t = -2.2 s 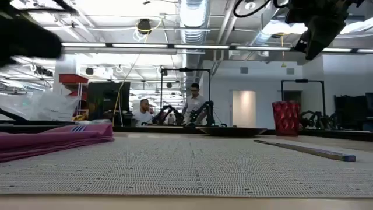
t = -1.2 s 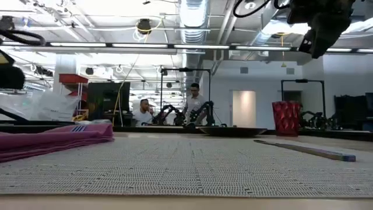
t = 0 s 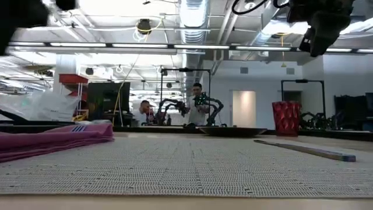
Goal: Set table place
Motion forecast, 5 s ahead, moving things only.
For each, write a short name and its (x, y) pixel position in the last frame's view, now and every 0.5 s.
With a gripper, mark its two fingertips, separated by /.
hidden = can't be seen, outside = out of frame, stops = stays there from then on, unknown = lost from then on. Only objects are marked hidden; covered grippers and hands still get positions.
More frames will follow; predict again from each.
shiny metal spoon: (28, 67) (151, 73) (274, 80) (303, 91) (313, 121) (317, 114) (313, 115) (312, 117) (311, 116) (305, 119) (314, 144)
left gripper: (2, 56)/(6, 55) (137, 71)/(141, 68) (273, 85)/(275, 81) (302, 96)/(307, 92) (298, 127)/(304, 122) (305, 120)/(312, 115) (306, 121)/(312, 116) (309, 123)/(314, 117) (309, 122)/(314, 116) (303, 124)/(308, 118) (303, 122)/(312, 119)
right gripper: (312, 56)/(315, 56) (327, 56)/(330, 56) (342, 57)/(346, 57) (344, 56)/(348, 56) (350, 51)/(353, 52) (354, 46)/(357, 47) (354, 45)/(357, 46) (353, 45)/(357, 46) (356, 43)/(359, 43) (360, 38)/(363, 38) (360, 38)/(364, 39)

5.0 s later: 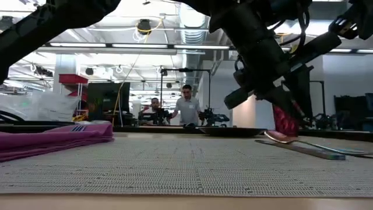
left gripper: (303, 122)/(312, 119) (225, 84)/(232, 77) (209, 81)/(214, 74) (193, 77)/(197, 72) (193, 86)/(197, 81) (204, 102)/(208, 98) (204, 114)/(208, 110) (197, 122)/(200, 118) (196, 119)/(200, 116) (196, 116)/(199, 113) (192, 114)/(196, 110)
right gripper: (360, 38)/(364, 39) (312, 46)/(315, 45) (294, 74)/(299, 75) (276, 102)/(282, 106) (261, 102)/(266, 106) (249, 82)/(252, 88) (244, 72)/(246, 79) (244, 70)/(245, 76) (249, 91)/(252, 95) (255, 112)/(258, 114) (256, 127)/(259, 127)

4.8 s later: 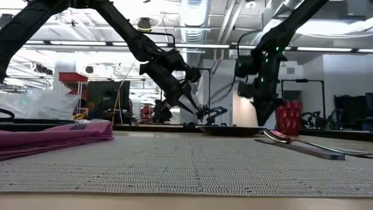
dark round plate: (233, 132) (232, 131) (220, 130) (218, 130) (218, 130) (218, 130) (218, 130) (218, 127) (216, 112) (214, 97) (210, 92)
left gripper: (195, 114)/(199, 111) (188, 113)/(192, 109) (176, 118)/(180, 114) (184, 113)/(188, 110) (179, 122)/(187, 116) (180, 126)/(187, 120) (183, 128)/(188, 123) (184, 125)/(187, 122) (178, 107)/(181, 104) (173, 89)/(175, 85) (162, 82)/(164, 77)
right gripper: (259, 125)/(262, 125) (252, 130)/(255, 130) (221, 120)/(224, 121) (224, 100)/(227, 101) (228, 91)/(231, 92) (230, 89)/(233, 90) (232, 89)/(235, 90) (236, 87)/(239, 88) (247, 75)/(250, 76) (258, 63)/(261, 63) (265, 55)/(268, 56)

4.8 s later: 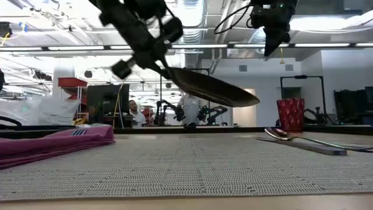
dark round plate: (212, 88) (207, 97) (203, 107) (201, 113) (200, 118) (192, 139) stops
red faceted cup: (291, 116) (291, 116) (291, 116) (291, 116) (291, 116) (291, 116) (291, 116) (291, 116) (298, 115) (287, 107) (272, 110)
left gripper: (169, 79)/(171, 73) (152, 88)/(154, 81) (135, 97)/(137, 89) (131, 100)/(140, 88) (129, 102)/(149, 85) (113, 112)/(141, 91) (121, 102)/(148, 83) (140, 72)/(158, 54) (149, 67)/(162, 49) (138, 83)/(153, 68) (134, 89)/(149, 75)
right gripper: (265, 55)/(268, 56) (267, 55)/(270, 55) (269, 54)/(272, 55) (270, 53)/(273, 54) (271, 52)/(274, 52) (283, 62)/(285, 63) (290, 79)/(292, 81) (286, 96)/(287, 98) (295, 108)/(297, 110) (283, 100)/(285, 103) (272, 105)/(274, 108)

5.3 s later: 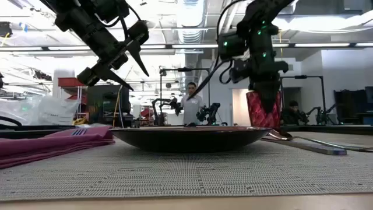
left gripper: (133, 90)/(149, 76) (138, 61)/(154, 40) outside outside (101, 59)/(101, 52) stops
right gripper: (266, 111)/(269, 113) (258, 94)/(259, 98) outside outside (288, 46)/(287, 53) (291, 44)/(287, 53) stops

